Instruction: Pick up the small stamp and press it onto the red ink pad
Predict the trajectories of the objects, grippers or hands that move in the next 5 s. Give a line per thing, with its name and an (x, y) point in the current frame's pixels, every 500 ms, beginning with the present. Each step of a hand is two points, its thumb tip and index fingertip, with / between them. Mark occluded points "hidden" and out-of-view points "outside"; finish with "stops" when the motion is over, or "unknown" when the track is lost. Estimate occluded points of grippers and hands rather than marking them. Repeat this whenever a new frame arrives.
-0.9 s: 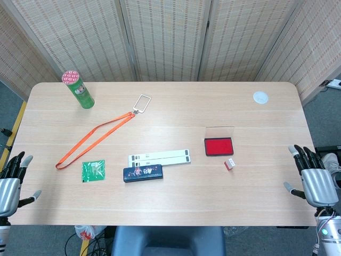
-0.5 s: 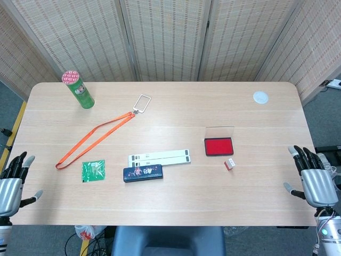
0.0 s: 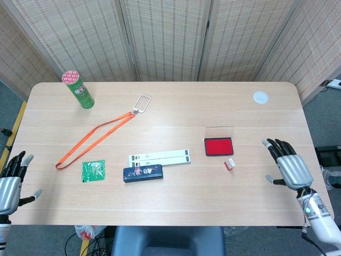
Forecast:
small red and white stamp: (230, 164) (230, 164) (230, 164) (230, 164) (230, 164) (230, 164) (229, 163) (228, 155) (227, 146) stops
right robot hand: (266, 177)/(263, 141) (247, 164)/(236, 138) (241, 168)/(230, 147) (239, 169)/(228, 152) (236, 170)/(227, 155) (234, 169)/(227, 156) (232, 167)/(227, 157) (231, 160)/(227, 150) (230, 151)/(227, 141) (227, 147)/(224, 137) (227, 149)/(224, 139)

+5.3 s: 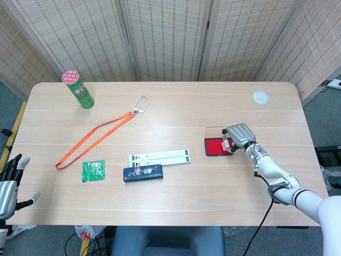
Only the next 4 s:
small red and white stamp: (225, 145) (226, 145) (224, 147) (221, 160) stops
right robot hand: (227, 149)/(224, 140) (227, 150)/(224, 140) (226, 151)/(223, 141) (224, 164)/(220, 154) (223, 167)/(219, 158) (225, 167)/(217, 152) (228, 167)/(215, 144) (242, 166)/(230, 134) (259, 163)/(253, 128)

